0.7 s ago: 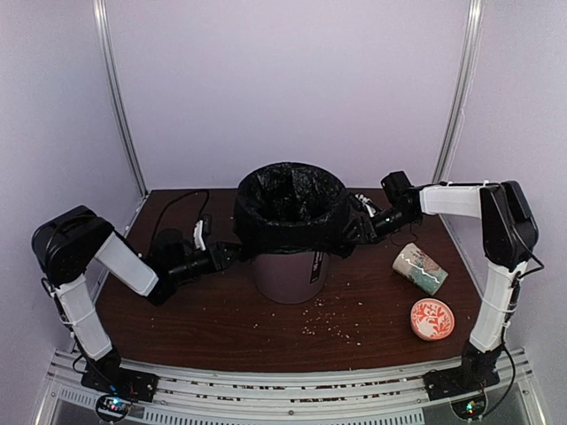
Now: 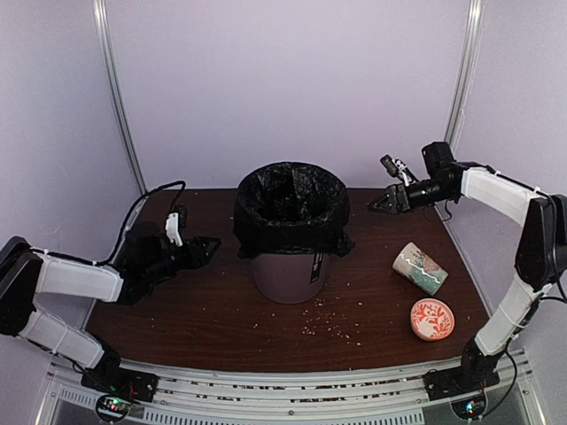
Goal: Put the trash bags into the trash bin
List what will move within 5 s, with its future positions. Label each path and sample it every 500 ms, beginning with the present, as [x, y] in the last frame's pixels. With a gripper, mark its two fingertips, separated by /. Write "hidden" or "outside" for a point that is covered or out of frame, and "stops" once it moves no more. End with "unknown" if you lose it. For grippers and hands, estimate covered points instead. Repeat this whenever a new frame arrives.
mauve trash bin: [291, 236] [291, 236] [307, 242] [336, 257] [350, 264] [350, 264] [348, 264] [343, 265] [340, 265] stops
black trash bag: [291, 211] [291, 211] [308, 219] [338, 236] [352, 245] [352, 245] [349, 245] [344, 247] [341, 248] stops
left gripper: [221, 239]/[220, 243] [235, 234]/[234, 240] [257, 240]/[257, 247] [281, 259]/[281, 265] [275, 274]/[275, 278] [270, 269]/[269, 273] [263, 270]/[262, 274] [258, 266]/[257, 270] [253, 263]/[252, 267] [247, 261]/[246, 264] [243, 259]/[242, 262]
right gripper: [368, 205]/[369, 210] [353, 162]/[354, 166] [346, 151]/[346, 156] [345, 172]/[347, 177] [345, 221]/[352, 225] [347, 262]/[355, 264] [341, 283]/[349, 284] [328, 292]/[336, 295] [323, 295]/[332, 298] [319, 297]/[328, 301] [317, 294]/[326, 298]

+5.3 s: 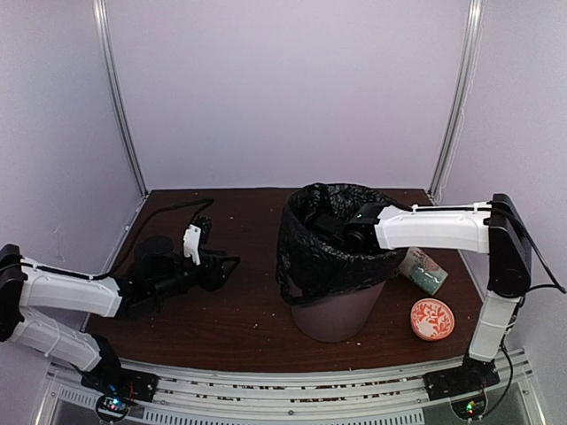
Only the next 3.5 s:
left gripper: [240, 258]/[239, 261] [225, 193]/[239, 203] [273, 192]/[286, 206] [283, 198]/[296, 213] [281, 198]/[295, 213] [268, 191]/[283, 205] [241, 173]/[262, 187] [210, 162]/[227, 168]
right gripper: [316, 289]/[325, 292] [317, 299]/[326, 303] [318, 297]/[327, 301] [321, 294]/[330, 298] [322, 280]/[331, 283] [314, 259]/[322, 262] [309, 223]/[316, 227] [361, 155]/[371, 160]

